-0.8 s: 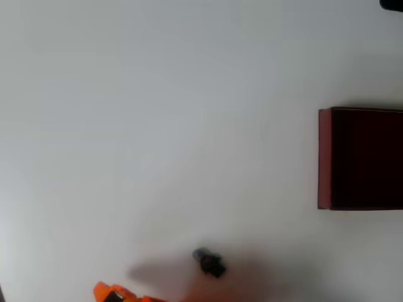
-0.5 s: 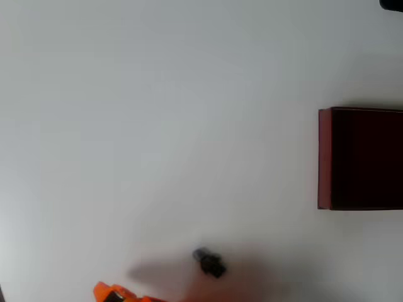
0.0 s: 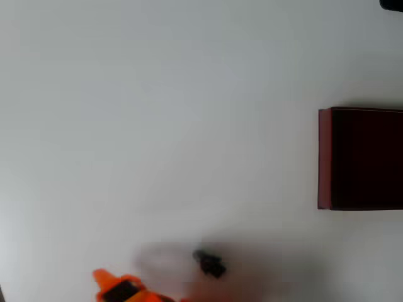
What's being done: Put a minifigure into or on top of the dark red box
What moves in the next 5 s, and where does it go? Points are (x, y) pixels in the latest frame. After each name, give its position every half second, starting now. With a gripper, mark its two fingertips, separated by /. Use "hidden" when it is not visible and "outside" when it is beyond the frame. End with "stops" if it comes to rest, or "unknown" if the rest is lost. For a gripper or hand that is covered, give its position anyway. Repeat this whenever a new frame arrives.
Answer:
gripper: (98, 274)/(98, 273) (162, 249)/(176, 236) (173, 252)/(191, 239) (174, 257)/(194, 242) (172, 246)/(192, 230) (175, 242)/(196, 226) (177, 255)/(199, 241) (183, 257)/(202, 242) (189, 261)/(208, 247) (188, 259)/(199, 250) (189, 260)/(206, 247)

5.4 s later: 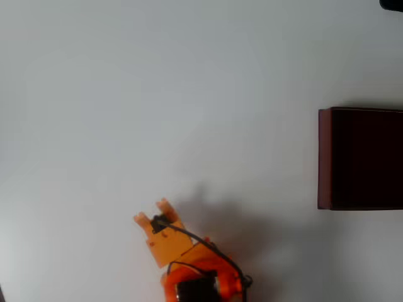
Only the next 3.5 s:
dark minifigure: hidden hidden hidden (315, 165) hidden hidden (369, 148) (369, 148)
gripper: (190, 262)/(196, 258) (187, 261)/(191, 258) (233, 204)/(237, 200) (347, 151)/(352, 146) (368, 156)/(383, 146) (262, 173)/(271, 159) (66, 282)/(66, 282) outside

